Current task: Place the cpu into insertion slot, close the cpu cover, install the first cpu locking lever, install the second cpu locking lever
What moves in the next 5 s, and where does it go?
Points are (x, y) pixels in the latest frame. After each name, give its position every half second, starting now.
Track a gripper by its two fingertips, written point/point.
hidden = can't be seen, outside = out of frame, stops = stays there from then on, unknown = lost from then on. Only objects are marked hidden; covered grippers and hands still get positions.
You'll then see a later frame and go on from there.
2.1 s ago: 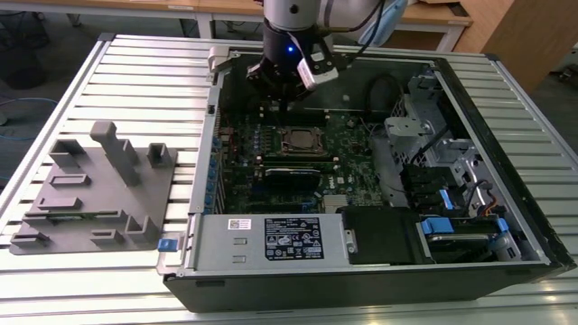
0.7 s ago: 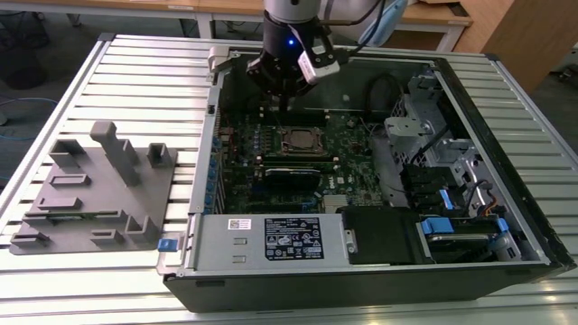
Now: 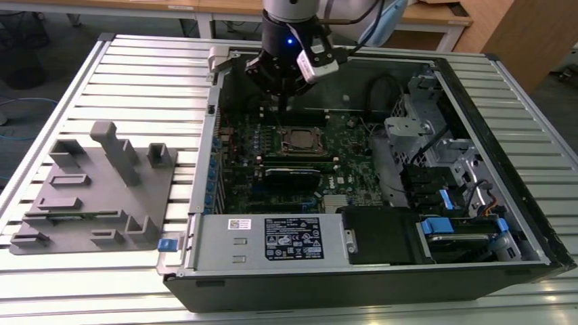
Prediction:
gripper: (284, 119)/(283, 119) (282, 119)/(282, 119) (282, 119)/(282, 119) (280, 119)/(280, 119) (277, 119)/(277, 119) (273, 119)/(273, 119) (269, 120)/(269, 120) stops

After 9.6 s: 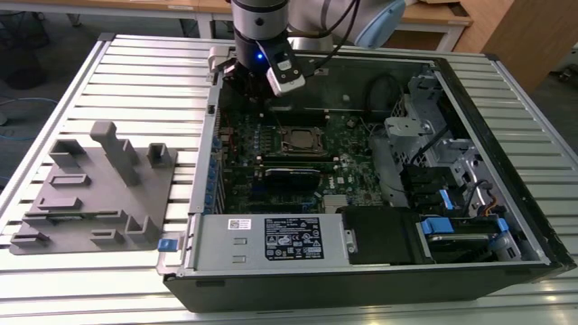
metal cpu locking lever: (276, 117) (276, 117) (276, 117) (276, 117) (276, 117) (276, 117) (276, 117) (277, 117) (279, 116) (280, 116) (288, 117)
gripper: (263, 118)/(263, 118) (263, 118)/(263, 118) (263, 118)/(263, 118) (263, 117)/(263, 117) (263, 117)/(263, 117) (263, 117)/(263, 117) (264, 116)/(263, 116) (266, 116)/(266, 116) (270, 116)/(270, 116) (275, 116)/(275, 116) (281, 116)/(281, 116)

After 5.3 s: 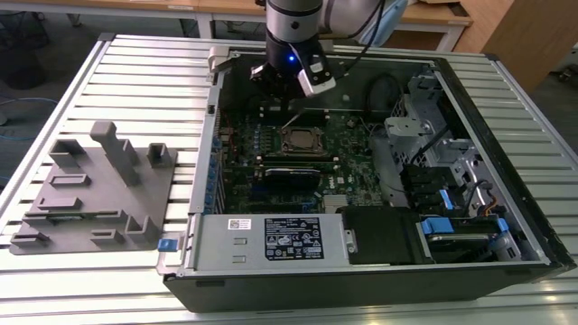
gripper: (285, 117)/(284, 117) (287, 117)/(286, 117) (289, 117)/(288, 117) (292, 118)/(292, 118) (295, 119)/(295, 119) (299, 120)/(299, 120) stops

